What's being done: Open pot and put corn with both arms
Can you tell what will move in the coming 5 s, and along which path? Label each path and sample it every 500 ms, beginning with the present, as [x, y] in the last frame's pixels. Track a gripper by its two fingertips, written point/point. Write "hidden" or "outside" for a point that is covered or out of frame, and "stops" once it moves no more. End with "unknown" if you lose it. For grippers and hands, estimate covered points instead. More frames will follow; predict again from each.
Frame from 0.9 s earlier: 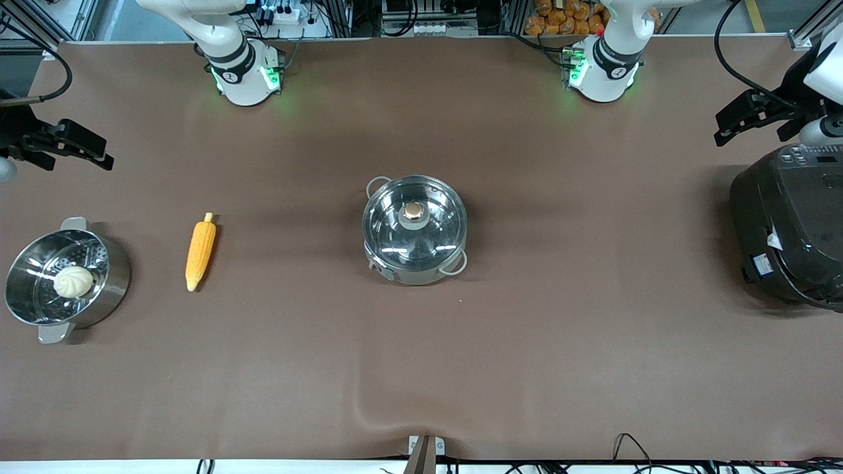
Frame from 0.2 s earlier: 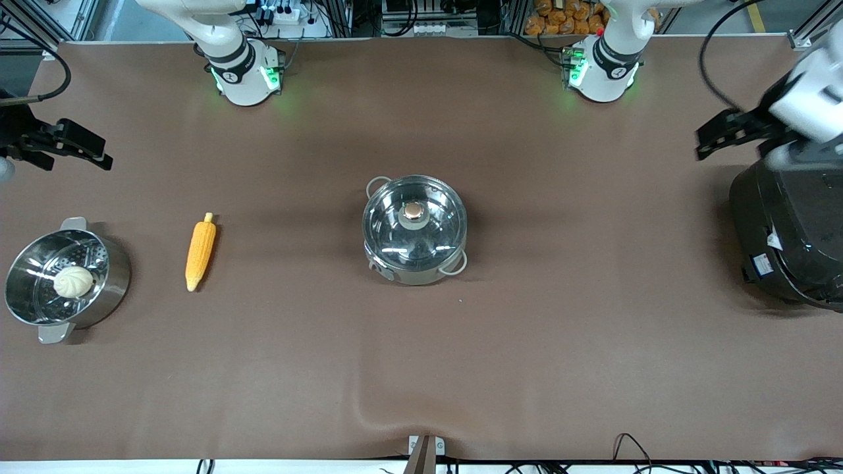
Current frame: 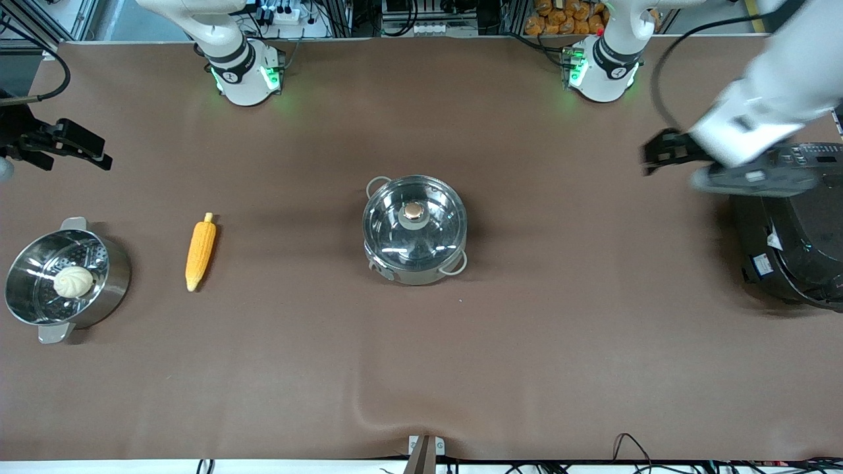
yellow corn cob: [200, 252] [200, 252] [200, 252] [200, 252] [200, 252] [200, 252] [200, 252] [200, 252] [201, 253] [202, 254] [311, 244]
glass pot lid with knob: [415, 221] [415, 221] [415, 221] [415, 221] [415, 221] [415, 221] [415, 221] [417, 221] [487, 227] [568, 234] [607, 257]
robot's left gripper: [647, 172]/[702, 175] [494, 191]/[541, 187] [408, 208]/[448, 194] [389, 214]/[424, 198] [391, 219]/[426, 203] [394, 221]/[427, 206] [402, 219]/[421, 210] [403, 219]/[422, 210] [469, 216]/[492, 206] [557, 231]/[581, 225] [603, 251]/[627, 248]
robot's right gripper: [55, 166]/[109, 165] [74, 182]/[127, 179] [154, 242]/[196, 241] [151, 250]/[188, 253] [180, 245]/[213, 250] [179, 248]/[212, 252] [186, 252]/[217, 255] [185, 247]/[211, 250] [191, 246]/[207, 248] [196, 247]/[210, 248] [287, 242]/[301, 243]

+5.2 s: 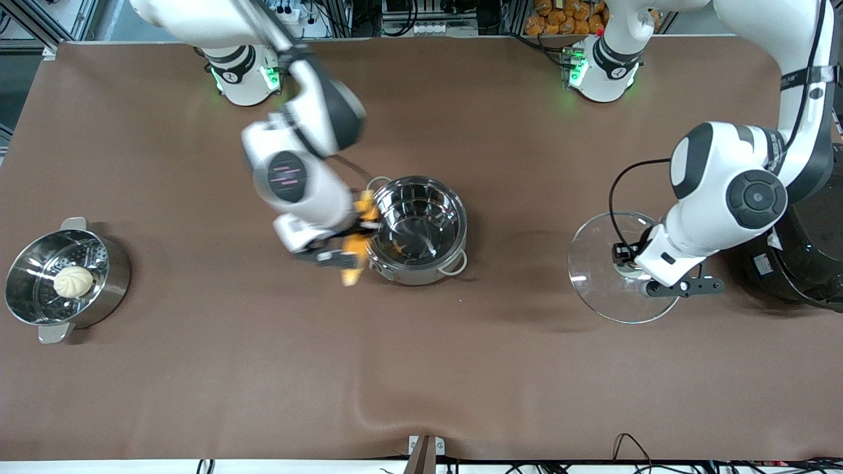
yellow corn cob: [358, 240] [411, 232] stops
glass pot lid with knob: [624, 267] [618, 267] [607, 262] [602, 258] stops
robot's left gripper: [619, 262]/[642, 260] [613, 261]/[634, 261] [602, 255]/[621, 255] [598, 252]/[616, 252] [592, 253]/[626, 255] [633, 239]/[677, 241] [692, 208]/[744, 210] [723, 185]/[778, 185] [726, 176]/[783, 176] [725, 163]/[781, 163] [728, 162]/[787, 161]
robot's right gripper: [354, 231]/[368, 234] [406, 226]/[423, 229] [390, 229]/[427, 236] [333, 242]/[373, 253] [212, 248]/[256, 252] [119, 197]/[167, 201] [45, 145]/[93, 145] [37, 135]/[90, 137] [36, 145]/[91, 144] [42, 151]/[98, 148] [40, 152]/[95, 150]

